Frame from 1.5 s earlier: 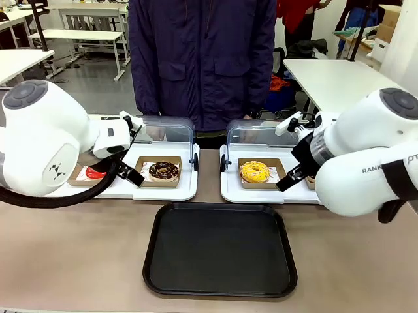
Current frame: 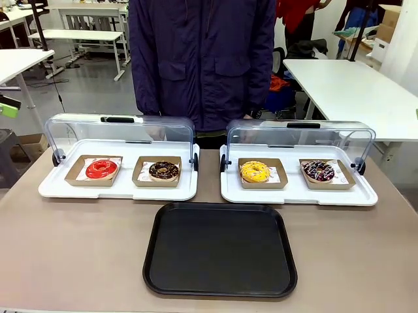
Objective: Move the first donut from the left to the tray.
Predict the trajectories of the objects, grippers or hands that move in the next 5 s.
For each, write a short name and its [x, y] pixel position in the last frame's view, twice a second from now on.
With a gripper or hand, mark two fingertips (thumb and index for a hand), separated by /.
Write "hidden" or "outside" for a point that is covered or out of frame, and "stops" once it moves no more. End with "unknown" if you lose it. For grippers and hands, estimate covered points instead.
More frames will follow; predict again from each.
robot's right gripper: outside outside/[417, 113] stops

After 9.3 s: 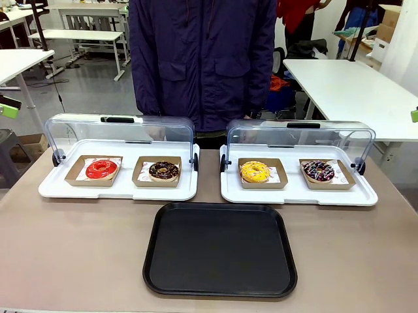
hand on the left: [163, 136]/[159, 142] [163, 136]/[159, 142] [163, 136]/[159, 142] [163, 136]/[159, 142] [163, 136]/[159, 142] [162, 136]/[158, 142] [161, 136]/[157, 142] [161, 136]/[157, 142] [161, 135]/[157, 141] [119, 108]/[113, 119] [82, 100]/[77, 117]

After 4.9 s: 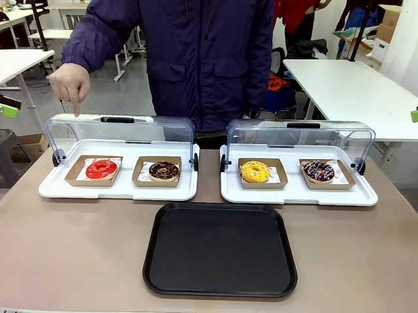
hand on the right: [240, 136]/[244, 143] [233, 134]/[237, 141] [229, 132]/[234, 139] [234, 134]/[239, 141] [240, 136]/[244, 142] [243, 136]/[248, 143] stops
robot's left gripper: [16, 115]/[20, 107] [16, 115]/[20, 107] [16, 116]/[20, 107] [21, 114]/[28, 100] [33, 139]/[47, 119] [52, 169]/[67, 149] [55, 170]/[69, 150] [69, 178]/[81, 158] [69, 185]/[80, 165] [71, 189]/[82, 169] [77, 184]/[79, 181]

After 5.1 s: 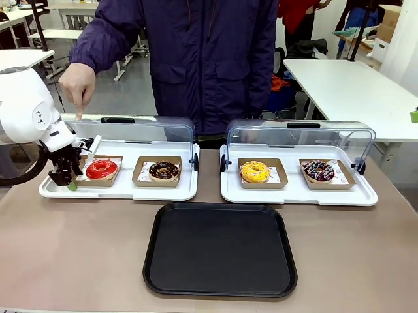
red donut in a cardboard box: [96, 170] [97, 168] [98, 167] [98, 167] [103, 149] [129, 160] [149, 165] [173, 171] [197, 187] [210, 214] [217, 231]
hand on the left: [86, 104]/[78, 120] [86, 104]/[78, 120] [86, 104]/[79, 120] [86, 104]/[79, 120] [86, 104]/[79, 119] [86, 104]/[79, 119] [135, 124]/[130, 133] [164, 136]/[160, 142] stops
robot's left gripper: [72, 189]/[80, 174] [74, 185]/[77, 180] [76, 182]/[76, 182] [76, 182]/[76, 181] [82, 166]/[82, 165] [106, 178]/[106, 178] [136, 188]/[136, 187] [138, 189]/[138, 188] [178, 207]/[178, 206] [192, 239]/[192, 238] [193, 255]/[193, 255]

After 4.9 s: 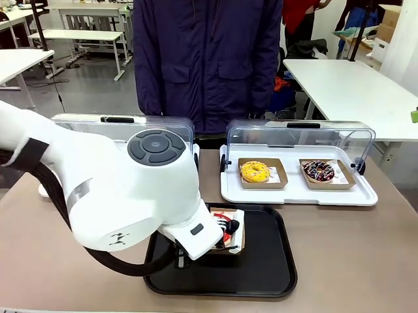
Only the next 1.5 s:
robot's left gripper: [192, 254]/[192, 253] [197, 260]/[197, 260] [199, 263]/[201, 252] [197, 246]/[198, 215]

